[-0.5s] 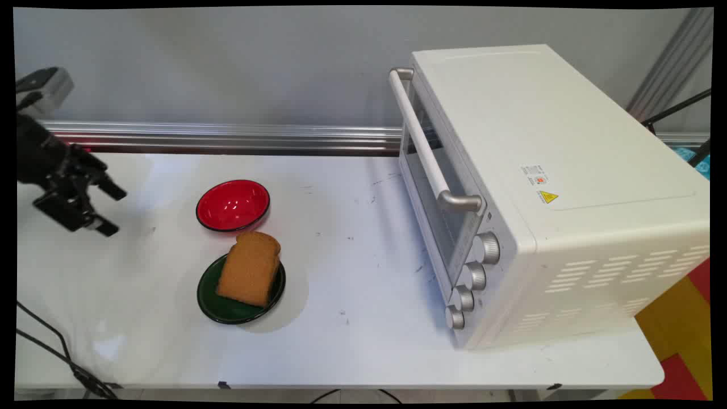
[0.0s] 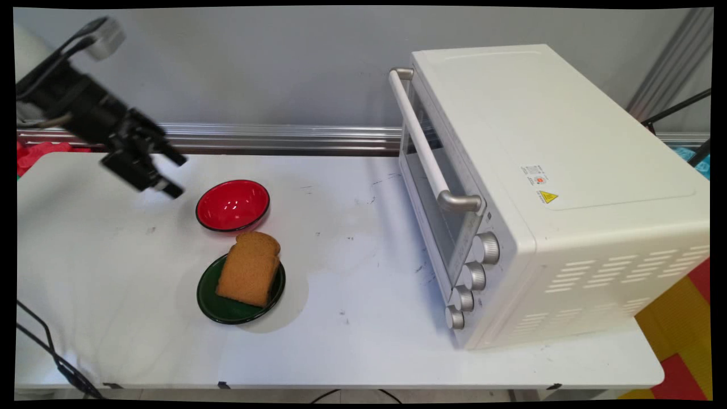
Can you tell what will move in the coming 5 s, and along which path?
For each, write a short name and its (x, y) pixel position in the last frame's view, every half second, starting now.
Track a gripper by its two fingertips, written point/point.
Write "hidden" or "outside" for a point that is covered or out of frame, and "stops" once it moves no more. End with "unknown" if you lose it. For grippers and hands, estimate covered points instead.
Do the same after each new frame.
black robot gripper: (184, 161)/(179, 194) (261, 135)/(260, 157) (338, 108)/(341, 119) (384, 92)/(388, 99) (396, 85)/(399, 92) (407, 87)/(411, 94) (418, 97)/(422, 105) (426, 109)/(431, 117) (429, 119)/(434, 127) (422, 126)/(426, 133) (406, 135)/(409, 142)

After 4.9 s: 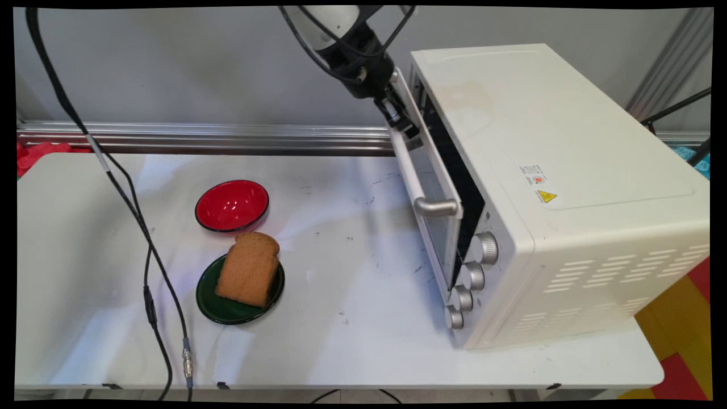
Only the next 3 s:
white oven door with glass window and handle: (423, 180) (409, 184) (395, 189) (381, 194) (374, 199) (369, 203) (366, 207)
black robot gripper: (412, 132)/(416, 140) (389, 142)/(390, 149) (366, 153)/(364, 159) (343, 163)/(339, 169) (329, 171)/(325, 177) (324, 181)/(322, 189) (320, 189)/(319, 198)

